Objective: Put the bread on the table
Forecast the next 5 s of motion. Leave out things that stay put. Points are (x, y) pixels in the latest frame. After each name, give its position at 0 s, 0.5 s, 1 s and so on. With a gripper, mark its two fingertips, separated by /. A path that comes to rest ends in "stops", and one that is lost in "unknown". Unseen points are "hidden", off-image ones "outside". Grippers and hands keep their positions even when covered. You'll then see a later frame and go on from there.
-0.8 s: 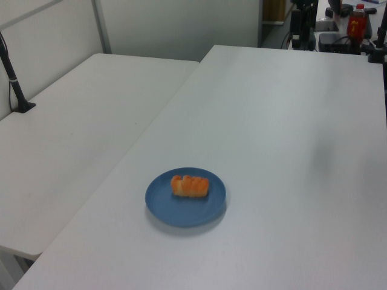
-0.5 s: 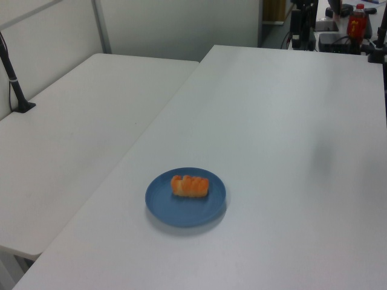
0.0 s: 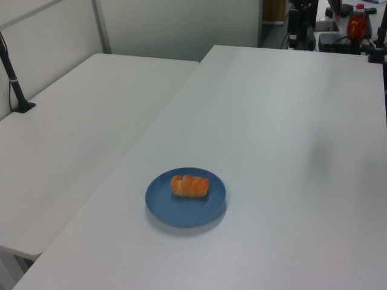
golden bread roll: (190, 187) (190, 187) (190, 187) (190, 187) (190, 187) (190, 187) (190, 187) (189, 186) (188, 185) (182, 160) (189, 116)
gripper: (302, 42)/(293, 49) (300, 44)/(292, 51) (283, 52)/(276, 58) (238, 75)/(228, 82) (209, 117)/(195, 127) (200, 155)/(188, 170) (197, 166)/(186, 184) (195, 178)/(187, 193) (190, 185)/(188, 190) (182, 162)/(181, 165) (189, 117)/(187, 119)

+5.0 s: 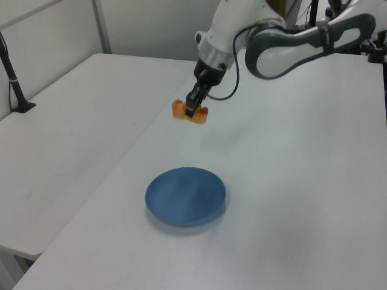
golden bread roll: (190, 112) (206, 88) (229, 69) (246, 67) (256, 72) (258, 80) stops
gripper: (191, 114)/(189, 115) (207, 89)/(205, 91) (229, 71)/(227, 73) (248, 62)/(247, 64) (258, 75)/(257, 77) (259, 81)/(258, 82) (263, 76)/(257, 85) (264, 75)/(256, 85) (263, 62)/(253, 71) (268, 46)/(255, 53) (286, 39)/(274, 47)

